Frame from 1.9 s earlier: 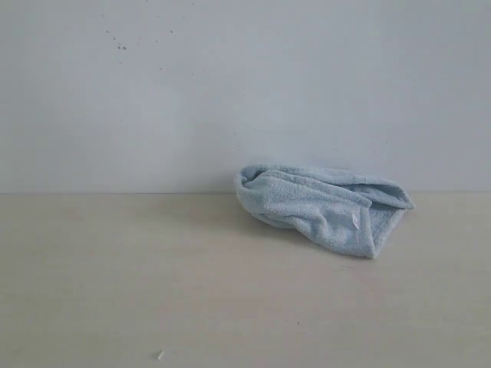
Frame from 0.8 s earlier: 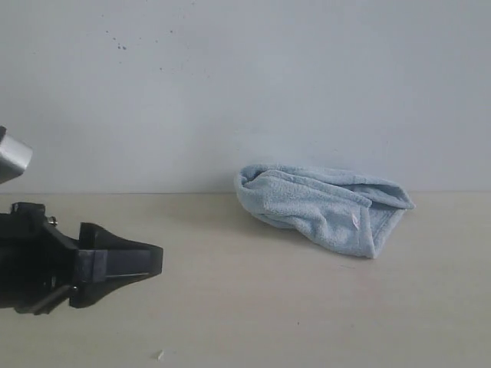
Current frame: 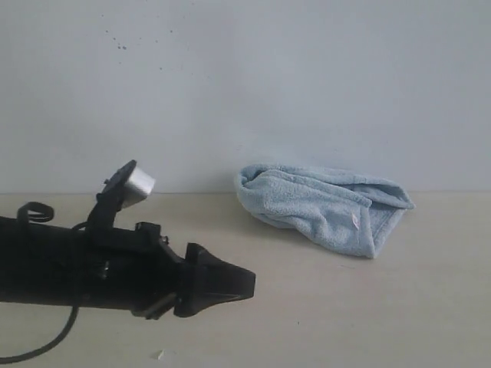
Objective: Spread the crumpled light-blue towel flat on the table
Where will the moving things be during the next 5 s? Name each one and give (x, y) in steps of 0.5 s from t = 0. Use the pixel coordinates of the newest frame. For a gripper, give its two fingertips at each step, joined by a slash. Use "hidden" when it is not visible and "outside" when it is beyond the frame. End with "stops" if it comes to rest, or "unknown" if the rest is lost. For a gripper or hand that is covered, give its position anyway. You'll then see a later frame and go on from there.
light-blue towel: (321, 206) (321, 206) (321, 206) (321, 206) (317, 208) (321, 217) (352, 254) (371, 314) stops
robot's left gripper: (223, 282)/(254, 285) (232, 252)/(264, 256) (233, 257)/(265, 264) (235, 252)/(266, 259) (234, 252)/(266, 259) (234, 246)/(264, 253) (227, 193)/(258, 199) (238, 223)/(266, 236) (240, 243)/(265, 262) stops
robot's right gripper: outside (379, 165)/(406, 168) (354, 198)/(379, 201) (354, 221)/(378, 225) (339, 223)/(360, 225) (352, 222)/(353, 222) (393, 269)/(394, 269) (400, 366)/(430, 358) (475, 322)/outside outside outside

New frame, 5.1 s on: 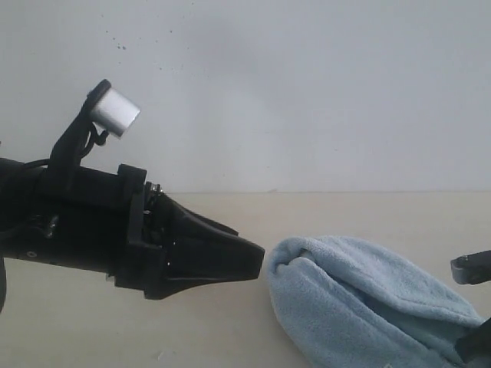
light-blue towel: (373, 314) (399, 303) (407, 287) (385, 301) (365, 315) (359, 321) (358, 323) (355, 320) (333, 296) (305, 265) (164, 234)
robot's left gripper: (239, 242)/(264, 262) (255, 256)/(279, 280) (295, 292)/(325, 335) (312, 225)/(346, 259) (370, 207)/(422, 258) (333, 223)/(371, 270) (348, 240)/(385, 288) (374, 262)/(378, 267) (333, 184)/(337, 188) (296, 153)/(300, 157) (103, 62)/(109, 65)
robot's right gripper: outside outside (486, 213)/(489, 210) (442, 248)/(446, 246) (405, 272)/(408, 269) (391, 280)/(393, 275) (392, 288)/(394, 283) (386, 279)/(387, 274) (365, 274)/(385, 240) (393, 288)/(418, 255) (390, 331)/(418, 301)

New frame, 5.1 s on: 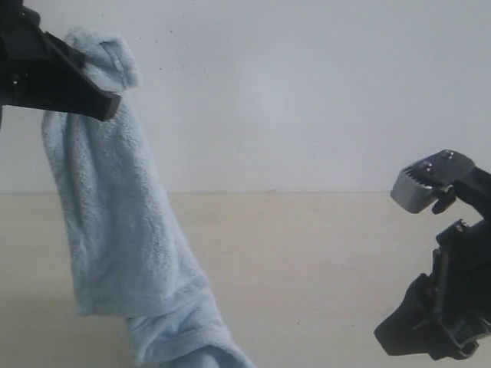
light-blue towel: (130, 228) (105, 228) (106, 231) (107, 233) stops
robot's left gripper: (71, 57)/(76, 60) (50, 55)/(56, 58) (62, 71)/(68, 74) (63, 72)/(69, 75) (63, 72)/(69, 75) (63, 72)/(69, 75) (63, 72)/(69, 75) (63, 72)/(69, 75) (63, 72)/(69, 75) (69, 72)/(75, 75) (69, 72)/(75, 75)
robot's right gripper: (382, 340)/(410, 311) outside outside outside outside outside outside outside outside outside outside

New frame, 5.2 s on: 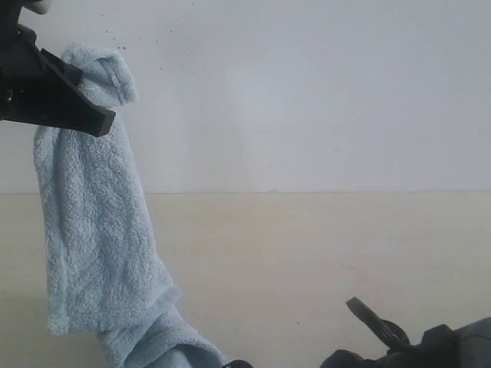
light-blue towel: (110, 234) (155, 250) (224, 261) (229, 267) (215, 283) (207, 301) (206, 312) stops
robot's left gripper: (69, 72)/(75, 75) (69, 72)/(75, 75) (69, 72)/(75, 75) (61, 73)/(66, 76) (60, 103)/(66, 105) outside/(17, 119) (35, 97)/(85, 106) (96, 160)/(130, 189) (93, 289)/(113, 331) (83, 336)/outside (85, 336)/outside
robot's right gripper: outside (288, 341)/(288, 340) (424, 242)/(425, 242) (405, 294)/(406, 293) (385, 261)/(403, 248) (291, 296)/(309, 289) (283, 305)/(302, 296) (283, 304)/(301, 295) (283, 303)/(301, 294) stops

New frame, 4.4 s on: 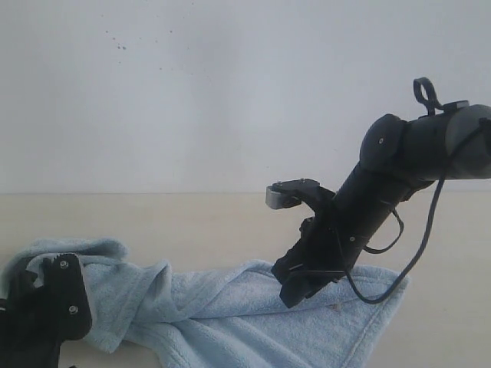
robot's left gripper: (85, 333)/outside (83, 334)/outside (102, 332)/outside (115, 315)/(120, 325) (120, 300)/(133, 325) (99, 322)/(120, 361) (101, 327)/(124, 359) (102, 320)/(132, 344) (106, 317)/(135, 336) (119, 322)/(122, 324) (109, 243)/(113, 244)
robot's right gripper: (283, 302)/(301, 293) (282, 300)/(301, 291) (282, 298)/(300, 288) (282, 298)/(300, 288) (282, 297)/(300, 288) (282, 297)/(300, 288) (281, 293)/(300, 284) (281, 291)/(299, 282) (281, 289)/(299, 279) (281, 289)/(299, 279) (289, 296)/(307, 285)

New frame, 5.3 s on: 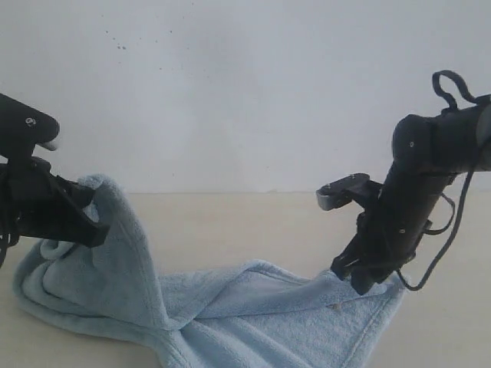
light-blue towel: (201, 301) (203, 301) (202, 299) (207, 288) (242, 260) (246, 275) (250, 289) (260, 296) (282, 290) (261, 291) (252, 292)
robot's left gripper: (87, 194)/(91, 195) (86, 197)/(90, 198) (86, 197)/(90, 198) (48, 152)/(53, 154) outside outside outside outside/(43, 174) (19, 163)/(59, 169) (9, 188)/(53, 197) (11, 207)/(54, 216)
robot's right gripper: (353, 292)/(371, 280) (394, 286)/(422, 271) (379, 306)/(405, 292) (387, 265)/(390, 264) (484, 182)/(487, 181) outside outside (435, 199)/(437, 199) (434, 159)/(436, 158) (423, 171)/(456, 163) (451, 185)/(452, 185)

